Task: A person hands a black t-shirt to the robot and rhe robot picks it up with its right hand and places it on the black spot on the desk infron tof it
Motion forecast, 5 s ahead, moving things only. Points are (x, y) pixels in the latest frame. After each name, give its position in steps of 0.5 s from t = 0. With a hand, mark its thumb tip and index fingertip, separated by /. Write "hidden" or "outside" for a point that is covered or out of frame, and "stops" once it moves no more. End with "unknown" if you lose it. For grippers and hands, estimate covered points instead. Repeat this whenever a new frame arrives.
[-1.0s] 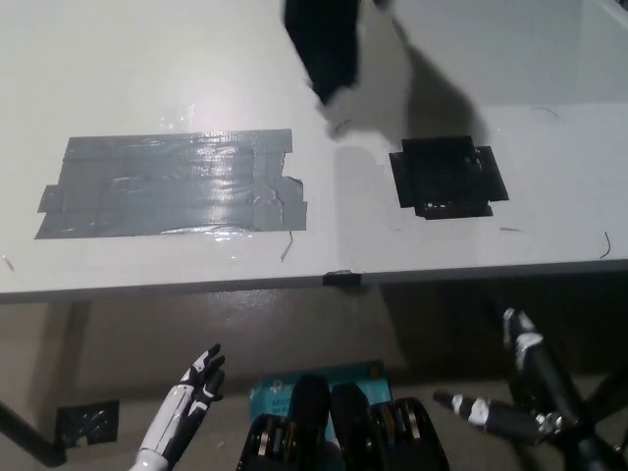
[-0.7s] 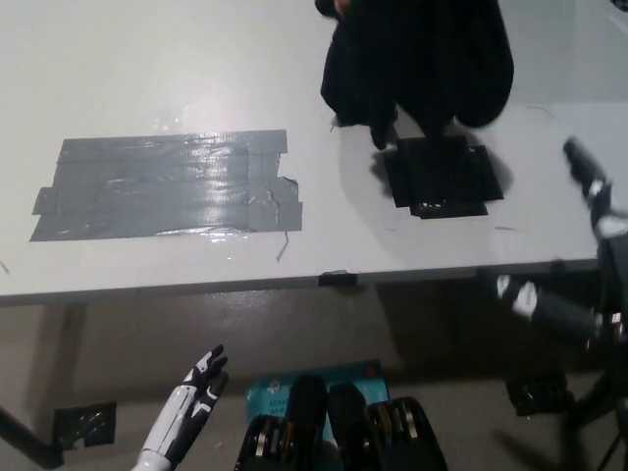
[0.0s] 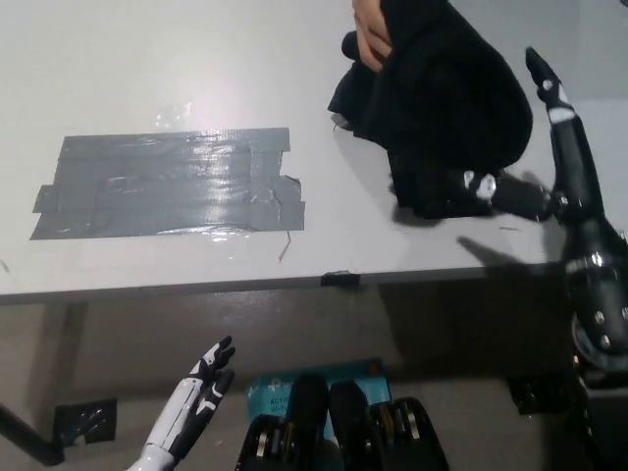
black t-shirt: (438, 96) (447, 83) (437, 74) (443, 71) (463, 74) (476, 138) (453, 164) (450, 169) stops
left robot hand: (231, 371)/(230, 338) (235, 365)/(234, 329) (238, 366)/(237, 328) (241, 364)/(238, 325) (243, 358)/(239, 319) (244, 354)/(240, 315) (246, 342)/(242, 302) (246, 342)/(242, 303) (247, 341)/(243, 305) (248, 339)/(244, 303) (255, 355)/(252, 319)
right robot hand: (444, 178)/(530, 50) (444, 103)/(520, 0) (440, 91)/(464, 0) (462, 67)/(490, 0) (518, 8)/(541, 3) (496, 58)/(506, 24) (413, 140)/(410, 76) (400, 219)/(404, 140) (502, 151)/(513, 22) (479, 290)/(515, 141) (462, 396)/(500, 291)
human hand: (391, 49)/(381, 70) (394, 36)/(383, 61) (400, 10)/(385, 32) (420, 13)/(406, 30) (433, 2)/(426, 19) outside outside outside outside outside outside

